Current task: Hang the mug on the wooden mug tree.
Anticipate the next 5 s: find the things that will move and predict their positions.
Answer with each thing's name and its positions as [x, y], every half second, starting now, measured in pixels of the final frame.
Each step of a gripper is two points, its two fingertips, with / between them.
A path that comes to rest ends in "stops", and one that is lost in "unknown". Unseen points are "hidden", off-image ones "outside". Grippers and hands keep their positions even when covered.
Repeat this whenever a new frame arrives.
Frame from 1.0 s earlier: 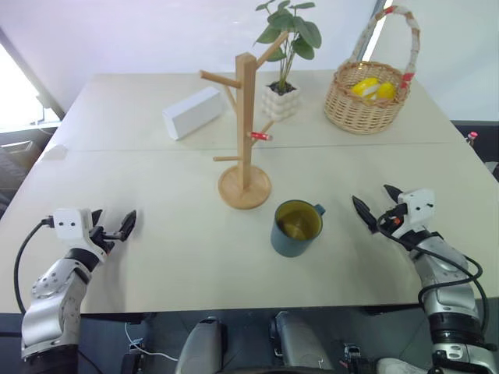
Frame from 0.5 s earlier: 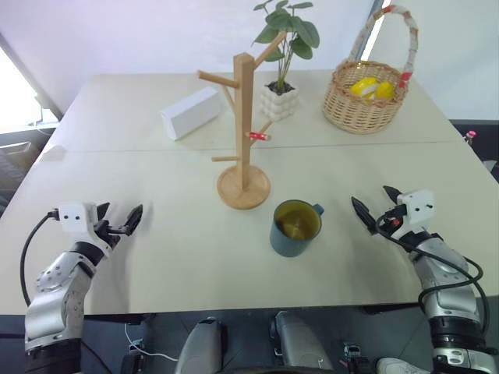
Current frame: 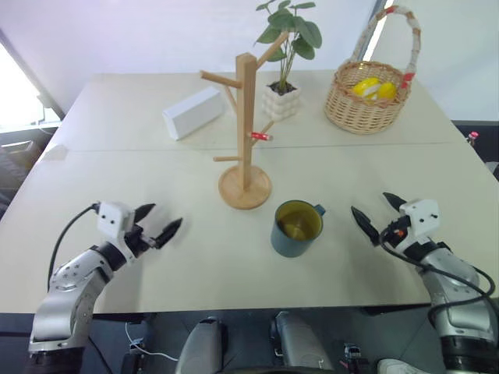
blue mug with yellow interior: [296, 228] [296, 228] [296, 228] [294, 228] [299, 226] [277, 199] [270, 171] [265, 168] [257, 164] [255, 165] [254, 166]
left gripper: [155, 204]/[182, 217] [203, 220]/[221, 247] [207, 221]/[224, 249] [207, 222]/[225, 252] [207, 221]/[225, 251] [203, 195]/[222, 226] [202, 168]/[223, 201] [202, 167]/[224, 198] [201, 164]/[225, 196] [186, 169]/[212, 193] [172, 173]/[199, 191]
right gripper: [351, 206]/[383, 192] [324, 219]/[351, 197] [316, 213]/[338, 192] [307, 217]/[324, 191] [314, 207]/[318, 204] [286, 166]/[288, 161] [280, 137]/[283, 132] [272, 135]/[275, 130] [262, 132]/[265, 127] [283, 146]/[293, 137] [305, 161]/[320, 147]

